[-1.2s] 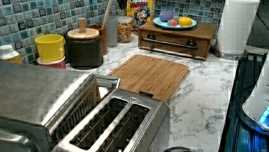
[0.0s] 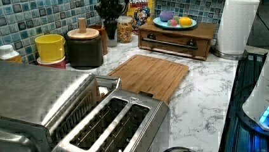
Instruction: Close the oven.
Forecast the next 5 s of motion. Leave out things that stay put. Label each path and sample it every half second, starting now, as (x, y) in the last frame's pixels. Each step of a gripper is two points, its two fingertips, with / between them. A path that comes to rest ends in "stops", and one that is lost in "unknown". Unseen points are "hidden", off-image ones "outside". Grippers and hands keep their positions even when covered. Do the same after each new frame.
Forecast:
toaster oven door: (72, 86) (72, 86) (72, 86) (72, 86) (72, 86) (72, 86) (72, 86) (72, 86) (72, 86) (72, 84) (70, 79)
black robot gripper: (111, 39)/(112, 37) (104, 59)/(106, 55) (98, 58)/(100, 54) (91, 56)/(93, 52) (87, 65)/(90, 61) (86, 74)/(89, 69) (88, 79)/(90, 74) (90, 83)/(92, 78) (91, 84)/(93, 80) (90, 78)/(92, 74) (86, 63)/(88, 59)

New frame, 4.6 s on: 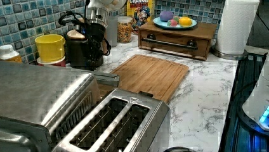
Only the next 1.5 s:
toaster oven door: (72, 84) (69, 78) (63, 76) (57, 73)
black robot gripper: (90, 76)/(92, 72) (83, 63)/(86, 59) (71, 64)/(74, 60) (59, 66)/(62, 62)

